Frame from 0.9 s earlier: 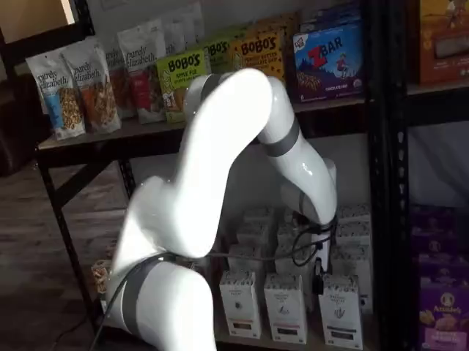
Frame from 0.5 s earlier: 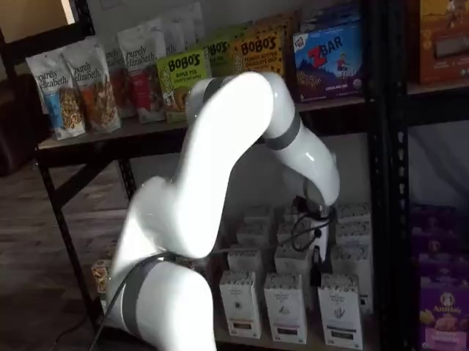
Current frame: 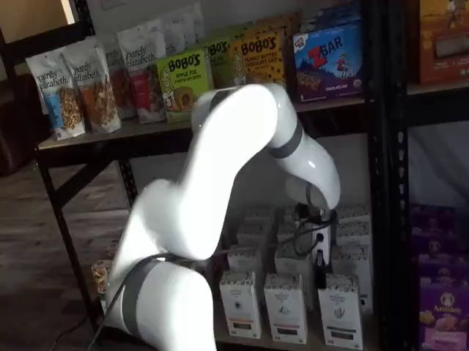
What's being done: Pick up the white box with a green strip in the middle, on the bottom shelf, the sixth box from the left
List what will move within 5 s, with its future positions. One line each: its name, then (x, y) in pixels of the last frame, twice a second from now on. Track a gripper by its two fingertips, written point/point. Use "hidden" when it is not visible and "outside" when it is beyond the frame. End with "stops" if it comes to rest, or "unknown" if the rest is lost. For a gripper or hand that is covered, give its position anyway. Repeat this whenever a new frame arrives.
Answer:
white box with green strip: (340, 312) (340, 312) (340, 312) (340, 312) (340, 312) (340, 314) (332, 317) (321, 318) (306, 310) (289, 297) (279, 289)
gripper: (321, 285)/(322, 264) (325, 293)/(327, 272) (326, 298)/(327, 277) (329, 303)/(330, 282) (330, 302)/(331, 286) (329, 302)/(330, 288) (328, 305)/(328, 291) (314, 304)/(315, 289) (294, 302)/(296, 287) (278, 288)/(281, 272) unknown

